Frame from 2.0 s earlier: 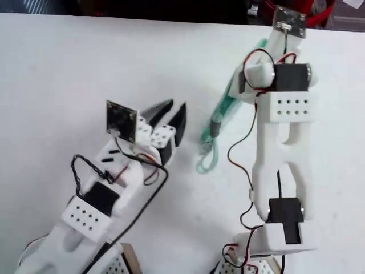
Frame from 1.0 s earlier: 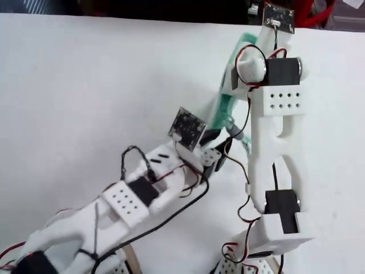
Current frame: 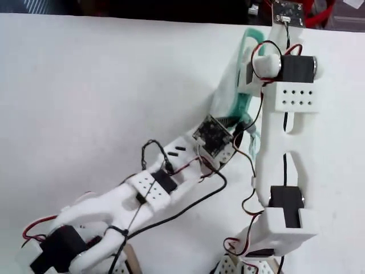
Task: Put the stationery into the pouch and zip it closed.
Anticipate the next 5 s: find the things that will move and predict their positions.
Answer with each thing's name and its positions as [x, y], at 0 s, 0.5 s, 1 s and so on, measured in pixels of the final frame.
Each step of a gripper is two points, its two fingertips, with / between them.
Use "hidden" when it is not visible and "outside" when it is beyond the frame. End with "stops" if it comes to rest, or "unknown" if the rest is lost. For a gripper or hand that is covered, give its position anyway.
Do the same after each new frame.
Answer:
clear zip pouch with teal trim: [234, 87] [233, 88] [233, 89] [231, 88] [230, 87] [230, 86] [229, 86] [225, 83] [224, 82] [223, 83] [220, 82]
left gripper: [239, 118]/[243, 122] [233, 117]/[240, 123] [225, 115]/[237, 125] [218, 107]/[232, 117] [216, 101]/[230, 111] [224, 109]/[235, 119] [229, 114]/[238, 124] [228, 109]/[238, 119] [217, 104]/[226, 111] [211, 102]/[224, 111] [214, 110]/[229, 120]
right gripper: [242, 82]/[248, 83] [242, 82]/[247, 84] [241, 83]/[246, 84] [239, 83]/[244, 84] [237, 83]/[242, 84] [236, 83]/[242, 84] [237, 83]/[242, 84] [236, 82]/[241, 83] [234, 79]/[239, 80] [232, 79]/[237, 80] [230, 79]/[236, 80]

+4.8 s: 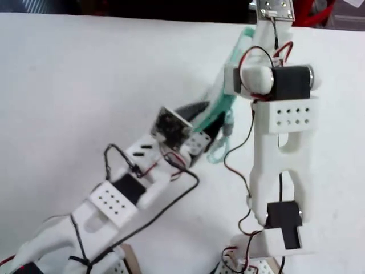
clear zip pouch with teal trim: [222, 83] [218, 82] [217, 82] [219, 83] [215, 82] [214, 81] [212, 80] [210, 77] [213, 74] [204, 69] [197, 71]
left gripper: [209, 102]/[225, 111] [217, 118]/[231, 128] [198, 116]/[215, 128] [161, 117]/[187, 126] [168, 116]/[205, 143] [179, 111]/[209, 134] [191, 106]/[216, 128] [201, 100]/[229, 125] [201, 94]/[222, 109] [186, 97]/[194, 102] [182, 99]/[187, 102]
right gripper: [231, 79]/[236, 81] [230, 78]/[235, 80] [231, 78]/[236, 80] [233, 78]/[238, 79] [225, 78]/[230, 80] [224, 78]/[229, 80] [223, 77]/[228, 79] [221, 75]/[226, 77] [219, 74]/[229, 75] [213, 68]/[238, 67] [230, 89]/[259, 82]

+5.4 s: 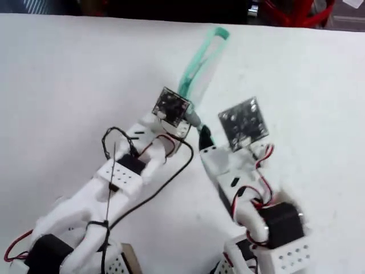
clear zip pouch with teal trim: [198, 74] [209, 94] [207, 95] [209, 99] [211, 103] [214, 103] [219, 107] stops
left gripper: [185, 100]/[189, 104] [191, 114]/[196, 118] [189, 117]/[193, 121] [190, 119]/[195, 123] [190, 123]/[194, 127] [193, 125]/[197, 129] stops
right gripper: [204, 124]/[228, 118] [203, 132]/[225, 127] [196, 148]/[216, 133] [187, 154]/[205, 131] [183, 155]/[194, 138] [191, 144]/[198, 130] [211, 122]/[217, 117] [235, 98]/[240, 97] [231, 101]/[236, 100] [220, 112]/[227, 109] [209, 122]/[217, 118]

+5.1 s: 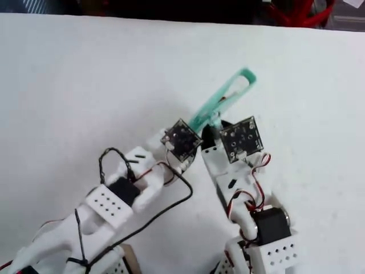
clear zip pouch with teal trim: [216, 106] [215, 106] [214, 107] [215, 108] [214, 112] [211, 115] [208, 119] [205, 120] [179, 100] [169, 76] [186, 89]
left gripper: [193, 126]/[197, 130] [191, 126]/[204, 136] [190, 126]/[210, 142] [192, 124]/[210, 137] [196, 121]/[203, 127] [193, 125]/[200, 131] [189, 129]/[196, 136] [188, 131]/[194, 137] [162, 113]/[172, 119] [153, 87]/[163, 95] [190, 82]/[196, 89]
right gripper: [207, 124]/[216, 119] [211, 123]/[219, 119] [215, 121]/[222, 118] [220, 120]/[226, 118] [229, 112]/[235, 110] [244, 91]/[248, 92] [258, 71]/[262, 74] [263, 53]/[266, 58] [268, 82]/[279, 82] [236, 156]/[256, 150] [262, 154]/[273, 152]

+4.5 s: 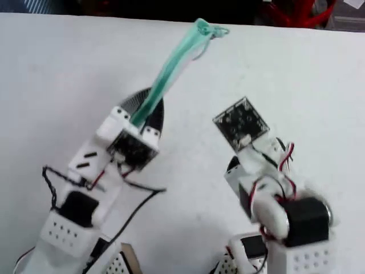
clear zip pouch with teal trim: [169, 76] [186, 89] [197, 111] [198, 120] [198, 126] stops
left gripper: [153, 87]/[163, 95] [190, 82]/[196, 89] [203, 103]/[208, 108] [165, 96]/[171, 101] [116, 81]/[122, 85] outside outside [36, 174]/[44, 174] [78, 125]/[83, 125] [97, 123]/[102, 123] [103, 152]/[108, 153]
right gripper: [236, 156]/[256, 150] [262, 154]/[273, 152] [264, 158]/[271, 157] [257, 151]/[263, 150] [249, 142]/[254, 141] [268, 173]/[275, 171] [307, 229]/[316, 226] [295, 236]/[303, 234] [259, 155]/[266, 153] [237, 128]/[242, 127] [228, 162]/[233, 161]

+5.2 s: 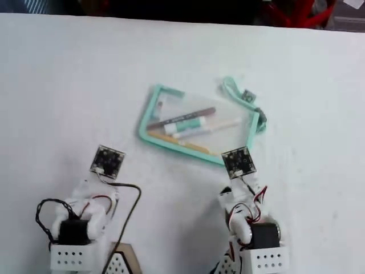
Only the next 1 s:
left gripper: [104, 168]/[109, 170] [102, 173]/[106, 175] [99, 178]/[104, 180]
right gripper: [228, 187]/[232, 185] [231, 187]/[236, 185] [235, 187]/[240, 186]

